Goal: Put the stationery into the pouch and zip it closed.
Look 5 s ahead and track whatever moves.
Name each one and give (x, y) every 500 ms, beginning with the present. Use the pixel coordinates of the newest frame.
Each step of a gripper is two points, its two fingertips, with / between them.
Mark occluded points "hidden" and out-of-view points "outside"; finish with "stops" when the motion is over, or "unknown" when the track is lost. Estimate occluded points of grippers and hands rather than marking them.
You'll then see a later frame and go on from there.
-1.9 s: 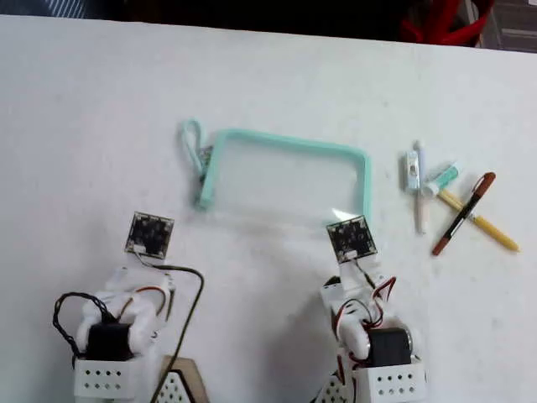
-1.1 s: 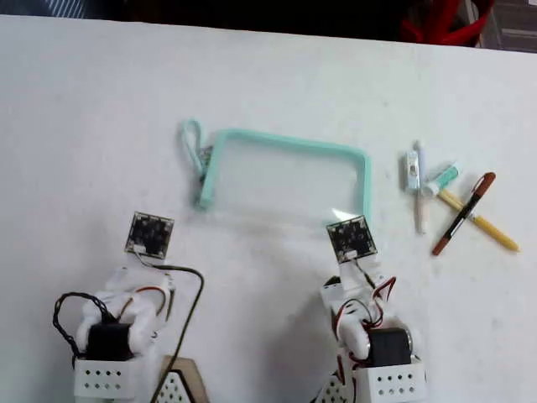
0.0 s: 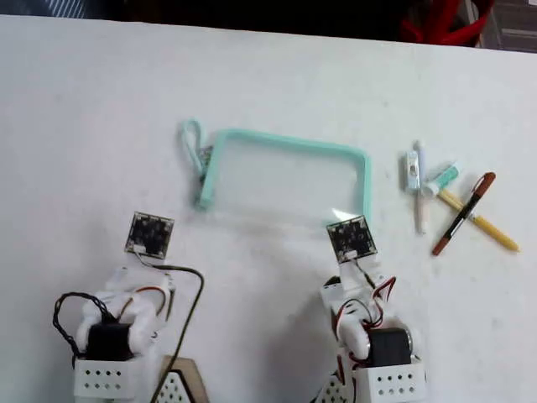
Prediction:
left gripper: (161, 282)/(153, 280) (161, 282)/(153, 280) (161, 282)/(153, 280) (161, 282)/(153, 280) (161, 282)/(153, 280) (161, 282)/(153, 280) (161, 282)/(153, 280) (161, 282)/(153, 280) (161, 282)/(153, 280) (161, 249)/(153, 247) (151, 206)/(144, 205)
right gripper: (342, 282)/(334, 285) (342, 282)/(334, 285) (342, 282)/(334, 285) (342, 282)/(334, 285) (342, 282)/(334, 285) (342, 282)/(334, 285) (342, 282)/(334, 285) (342, 282)/(334, 285) (342, 282)/(334, 285) (327, 241)/(320, 243) (325, 233)/(317, 236)

